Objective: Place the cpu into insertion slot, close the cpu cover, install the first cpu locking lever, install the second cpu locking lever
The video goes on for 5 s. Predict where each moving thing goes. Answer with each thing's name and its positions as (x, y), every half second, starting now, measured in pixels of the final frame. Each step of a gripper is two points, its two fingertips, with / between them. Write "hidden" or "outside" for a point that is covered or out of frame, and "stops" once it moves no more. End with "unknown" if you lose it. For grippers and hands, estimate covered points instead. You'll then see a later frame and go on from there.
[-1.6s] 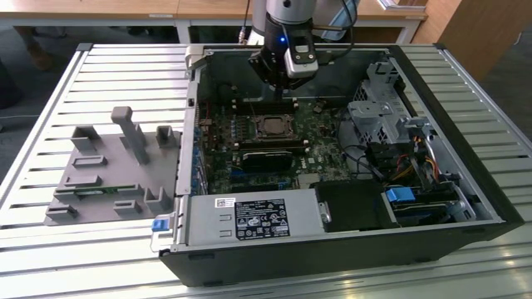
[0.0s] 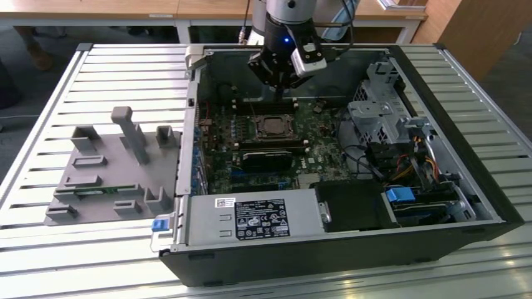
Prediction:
gripper: (282, 113)/(282, 113) (282, 113)/(281, 113) (282, 112)/(281, 112) (281, 111)/(280, 111) (277, 112)/(276, 112) (275, 112)/(274, 112) (270, 113)/(269, 113) (263, 114)/(262, 114) (257, 116)/(256, 116) (253, 118)/(252, 118) (249, 120)/(248, 120)

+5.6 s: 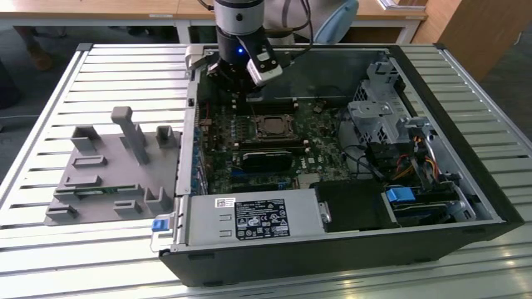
first metal CPU locking lever: (253, 109) (253, 109) (253, 108) (253, 108) (253, 107) (257, 107) (264, 108) (269, 109) stops
gripper: (247, 120)/(246, 120) (245, 118)/(245, 118) (245, 115)/(244, 115) (245, 114)/(244, 114) (248, 114)/(247, 114) (252, 113)/(251, 113) (257, 112)/(256, 112) (262, 112)/(261, 112) (267, 112)/(266, 112) stops

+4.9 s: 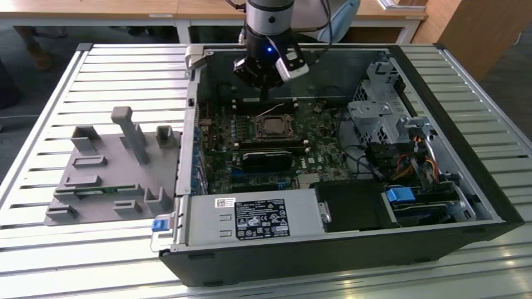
gripper: (267, 110)/(266, 111) (270, 112)/(269, 112) (270, 113)/(269, 113) (270, 113)/(269, 113) (270, 113)/(269, 113) (271, 113)/(270, 113) (272, 114)/(271, 114) (273, 116)/(272, 116) (276, 116)/(276, 116) stops

